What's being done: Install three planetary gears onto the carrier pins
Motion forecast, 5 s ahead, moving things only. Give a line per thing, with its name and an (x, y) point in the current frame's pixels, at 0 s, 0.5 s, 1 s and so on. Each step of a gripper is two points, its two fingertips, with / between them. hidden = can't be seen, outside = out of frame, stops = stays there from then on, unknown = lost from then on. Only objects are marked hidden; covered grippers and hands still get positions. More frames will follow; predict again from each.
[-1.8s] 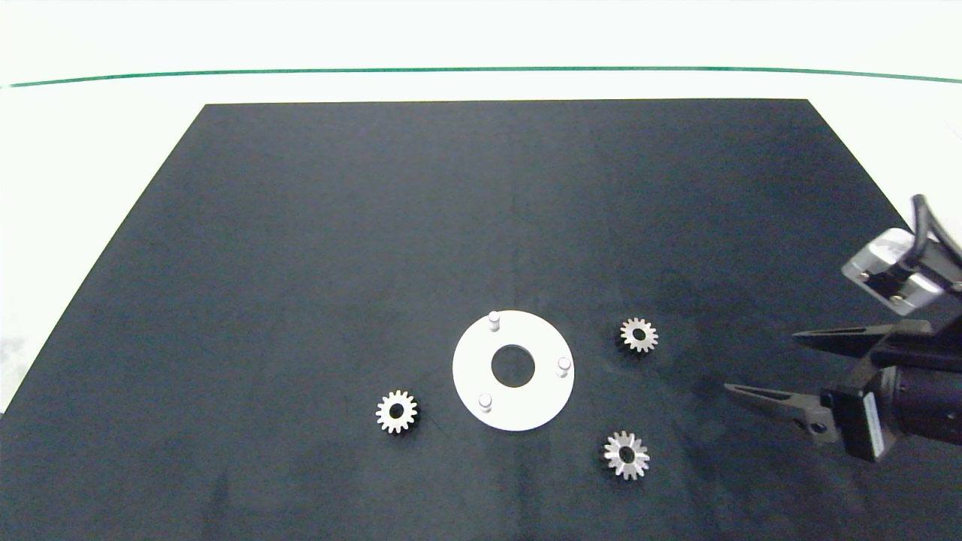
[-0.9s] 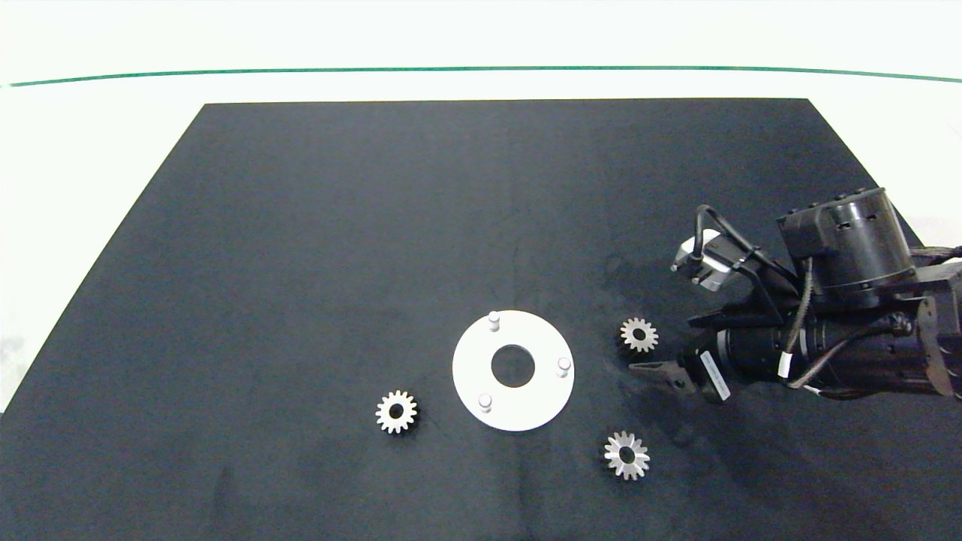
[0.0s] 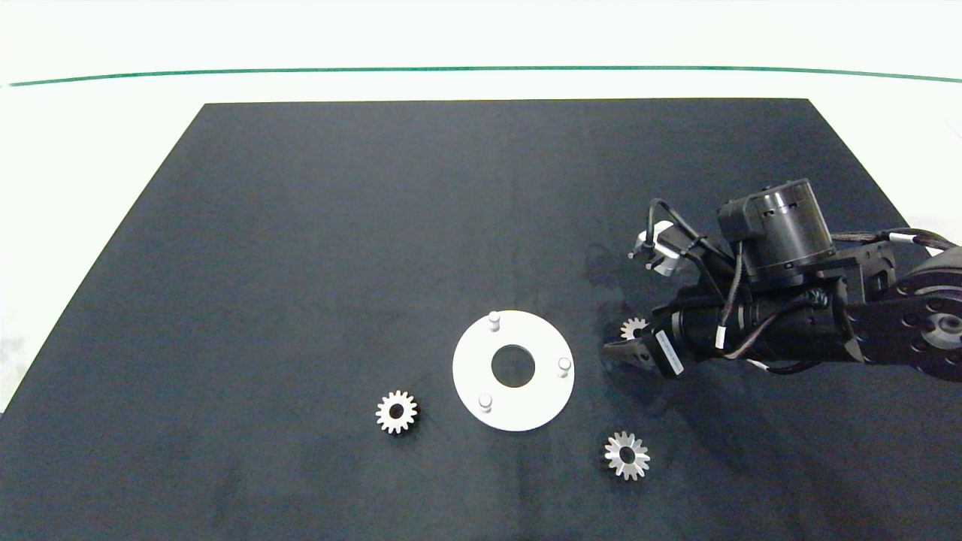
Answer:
small silver gear: (637, 334) (637, 334) (637, 334) (635, 334) (634, 334) (632, 328) (621, 307) (565, 296) (513, 292) (496, 310) (496, 309)
robot's right gripper: (613, 342)/(656, 310) (612, 344)/(646, 317) (619, 342)/(645, 322) (621, 340)/(639, 327) (626, 338)/(635, 330) (626, 328)/(632, 323) (612, 307)/(618, 302) (556, 284)/(563, 278) (506, 295)/(513, 289) (490, 315)/(496, 309) (489, 310)/(496, 304)

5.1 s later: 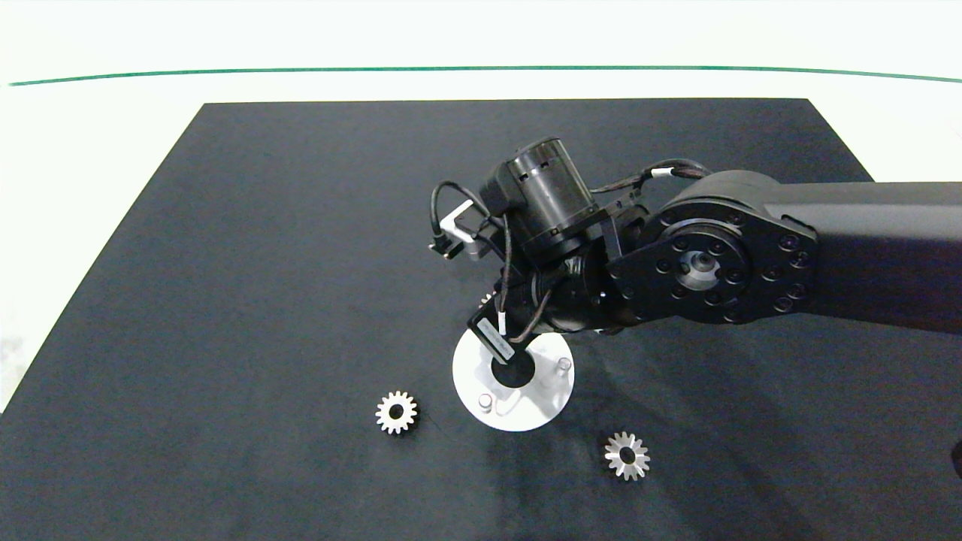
robot's right gripper: (490, 309)/(497, 303) (489, 305)/(495, 299) (485, 305)/(492, 299) (484, 307)/(491, 301) (489, 311)/(495, 305) (463, 337)/(519, 281) (512, 308)/(578, 249) (851, 356)/(952, 278) outside outside/(819, 456) (644, 536)/(704, 440)

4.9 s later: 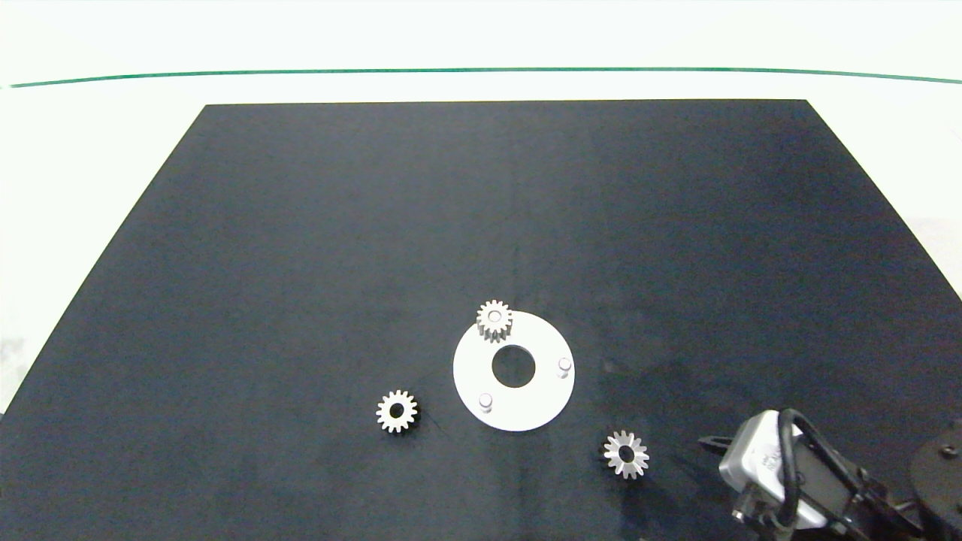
small silver gear: (625, 455) (625, 455) (625, 455) (625, 455) (625, 455) (625, 455) (625, 454) (624, 454) (624, 450) (619, 424) (601, 371)
robot's right gripper: (653, 539)/(712, 440) (614, 507)/(674, 425) (592, 503)/(651, 424) (587, 491)/(637, 425) (591, 485)/(631, 433) (597, 471)/(629, 431) (601, 458)/(624, 432) (606, 453)/(619, 437) (610, 449)/(615, 442) (610, 426)/(615, 420) (590, 365)/(596, 359)

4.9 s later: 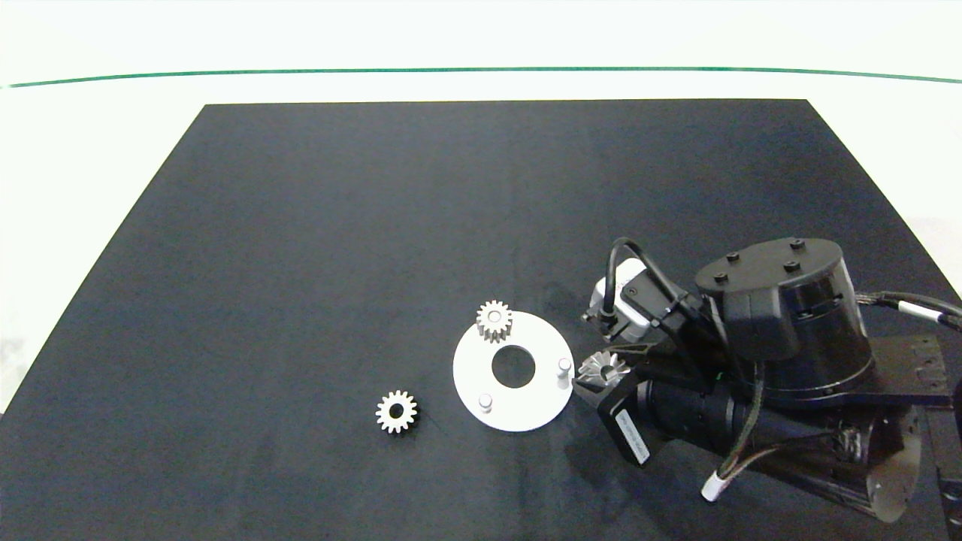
small silver gear: (604, 373) (583, 364) (572, 363) (569, 362) stops
robot's left gripper: outside outside outside outside outside outside outside outside (138, 453)/outside (244, 408)/(315, 489) (320, 395)/(387, 473)
robot's right gripper: (593, 369)/(599, 364) (571, 358)/(577, 353) (564, 359)/(570, 354) (561, 356)/(566, 351) (533, 383)/(598, 331) (534, 384)/(598, 332) (660, 362)/(746, 298) outside outside stops

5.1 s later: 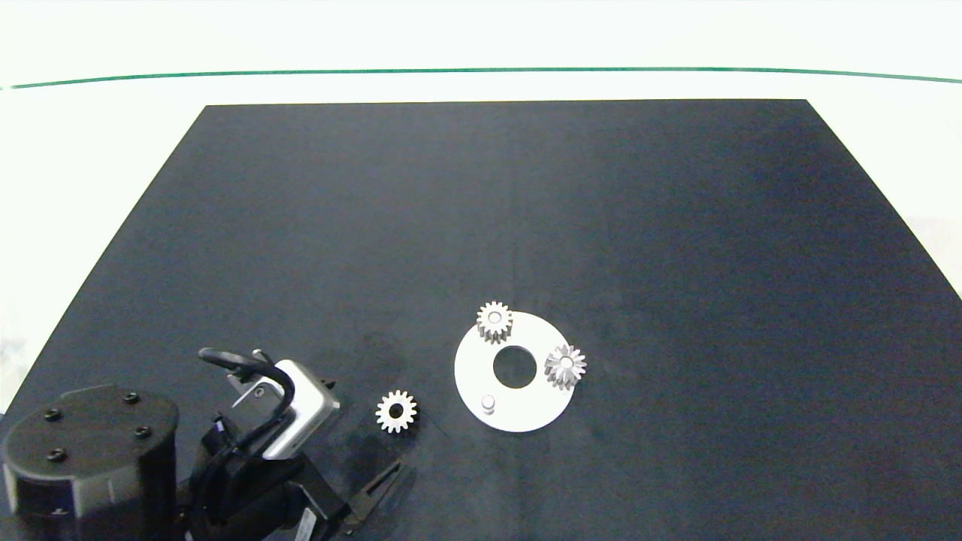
small silver gear: (397, 412) (397, 412) (397, 412) (397, 412) (397, 412) (399, 414) (401, 417) (402, 419) (404, 422) (422, 418) (445, 413)
robot's left gripper: (331, 394)/(397, 471) (369, 400)/(434, 471) (381, 387)/(439, 445) (386, 396)/(433, 445) (391, 399)/(428, 438) (398, 405)/(425, 434) (403, 410)/(420, 429) (409, 414)/(417, 423) (412, 417)/(415, 421) (422, 389)/(426, 393) (454, 394)/(458, 399)

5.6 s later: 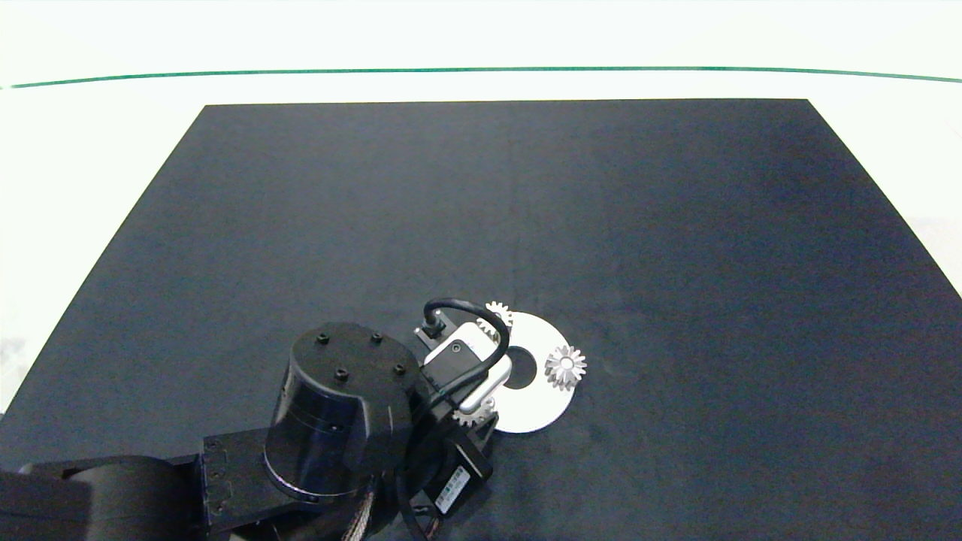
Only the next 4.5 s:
small silver gear: (473, 406) (488, 408) (501, 412) (500, 412) (498, 410) (496, 409) (494, 407) stops
robot's left gripper: (477, 402)/(481, 407) (489, 402)/(493, 407) (501, 402)/(505, 407) (500, 402)/(504, 406) (497, 402)/(501, 407) (492, 403)/(496, 408) (478, 383)/(512, 423) (464, 364)/(530, 440) (413, 318)/(483, 379) (170, 257)/(276, 295)

